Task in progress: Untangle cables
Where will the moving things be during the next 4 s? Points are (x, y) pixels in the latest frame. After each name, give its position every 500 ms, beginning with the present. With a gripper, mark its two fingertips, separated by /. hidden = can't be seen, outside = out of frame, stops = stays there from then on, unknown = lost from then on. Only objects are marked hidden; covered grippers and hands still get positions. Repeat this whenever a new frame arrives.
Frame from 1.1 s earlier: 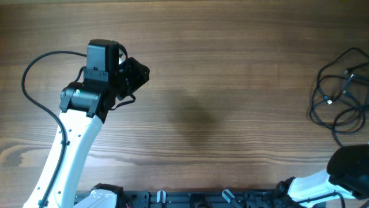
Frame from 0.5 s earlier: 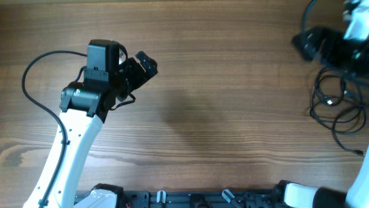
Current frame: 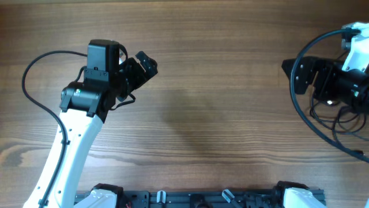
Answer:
robot's left gripper: (133, 81)/(155, 63) (133, 81)/(155, 64) (133, 82)/(155, 64) (133, 82)/(155, 64) (133, 82)/(155, 64) (130, 81)/(153, 63) (115, 68)/(145, 71) (109, 102)/(139, 107) (113, 109)/(141, 114)
robot's right gripper: (284, 63)/(317, 65) (279, 78)/(320, 61) (255, 108)/(291, 90) (247, 116)/(278, 102) stops

